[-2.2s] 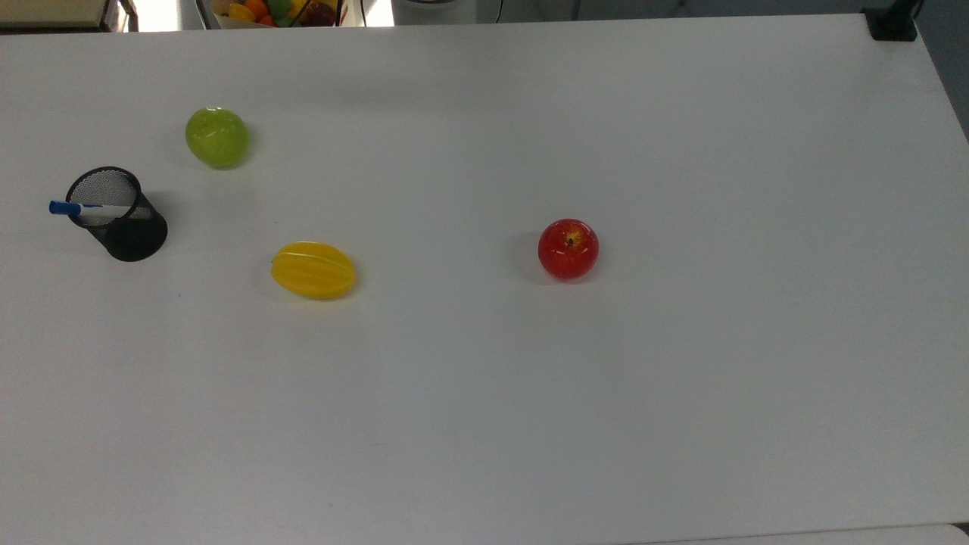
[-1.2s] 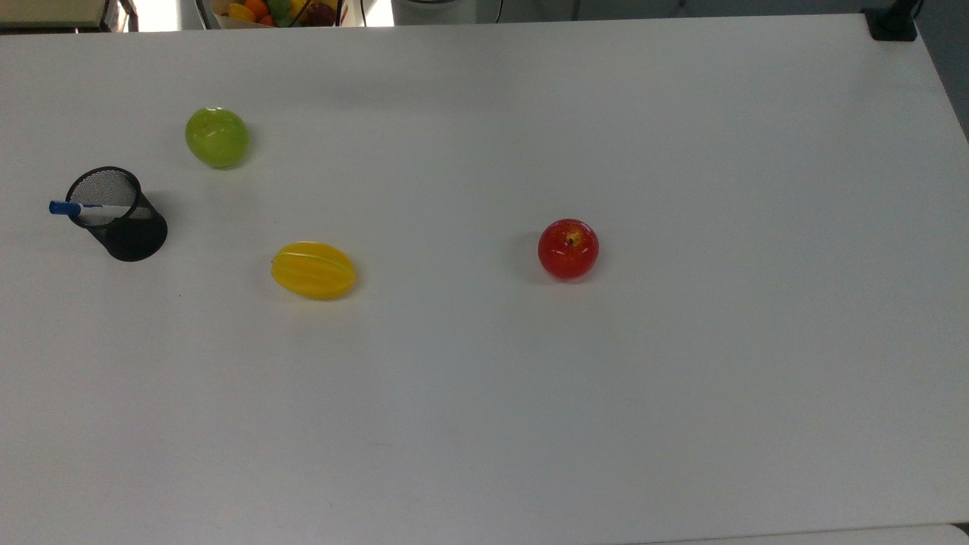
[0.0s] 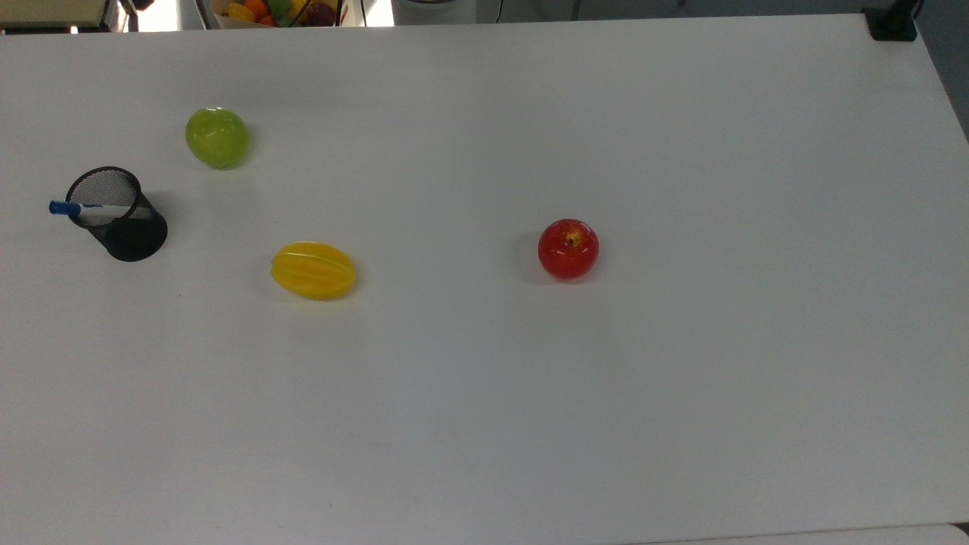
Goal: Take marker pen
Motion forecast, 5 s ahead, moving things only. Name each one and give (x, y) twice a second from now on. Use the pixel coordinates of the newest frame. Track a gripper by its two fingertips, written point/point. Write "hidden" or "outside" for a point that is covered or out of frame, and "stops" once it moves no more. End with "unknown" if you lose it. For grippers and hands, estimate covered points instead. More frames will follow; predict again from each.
gripper: outside/(146, 8) (22, 21)/(81, 42) (3, 66)/(58, 92) outside/(28, 127) outside/(38, 157) (9, 166)/(43, 191) (20, 176)/(52, 199) (33, 194)/(60, 212) (41, 201)/(55, 211) stops

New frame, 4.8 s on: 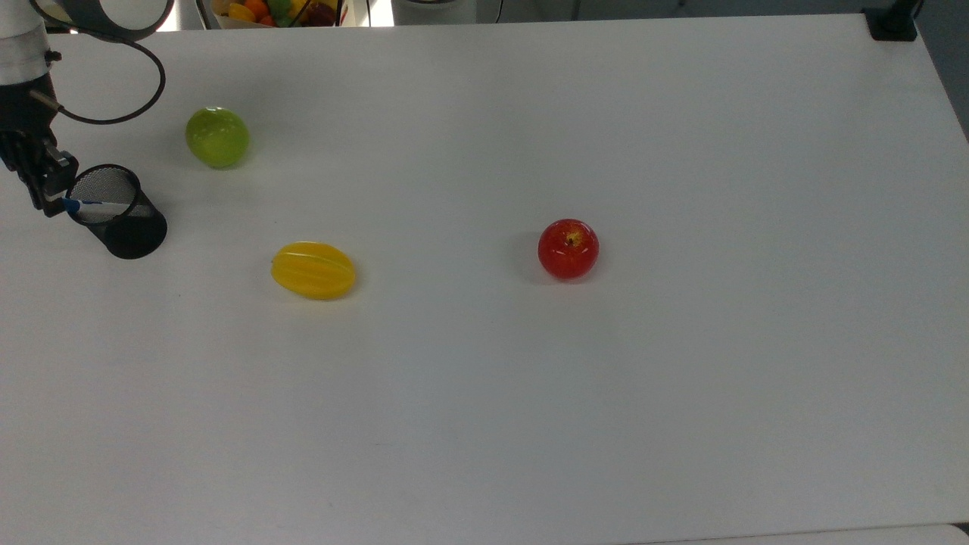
white marker pen with blue cap: (100, 207) (98, 208) (88, 206) (68, 187) (70, 144) (157, 111) (244, 111) (310, 117) (353, 124) (381, 135) (398, 154)
gripper: (47, 206)/(56, 212) (48, 206)/(56, 212) (29, 203)/(38, 208) outside outside (92, 107)/(102, 110) (192, 123)/(204, 125) (283, 140)/(295, 142) (334, 152)/(347, 153) (366, 166)/(378, 167) (386, 190)/(398, 191)

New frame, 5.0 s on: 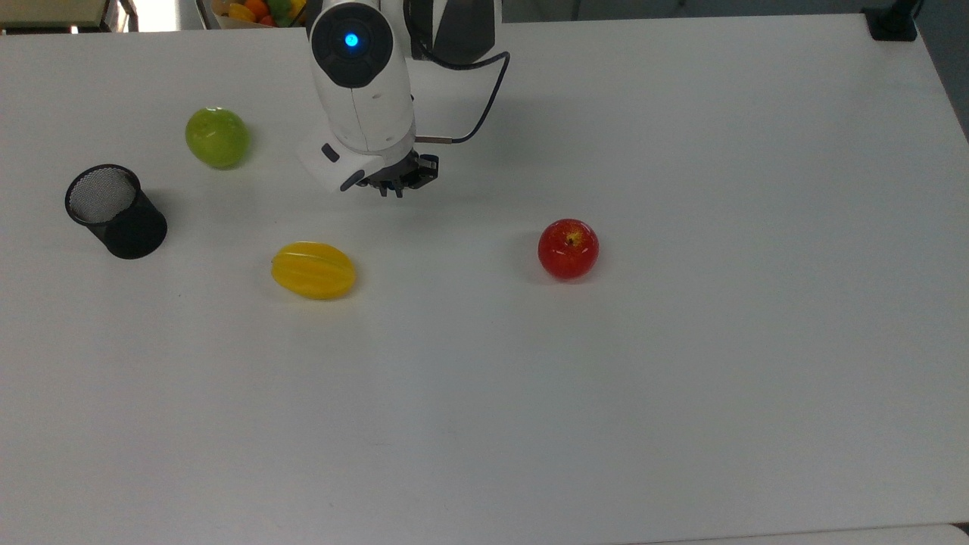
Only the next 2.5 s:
gripper: (387, 190)/(398, 191) (391, 205)/(405, 206) (365, 200)/(425, 206) (305, 153)/(373, 168) (261, 68)/(333, 83) (233, 36)/(306, 53)

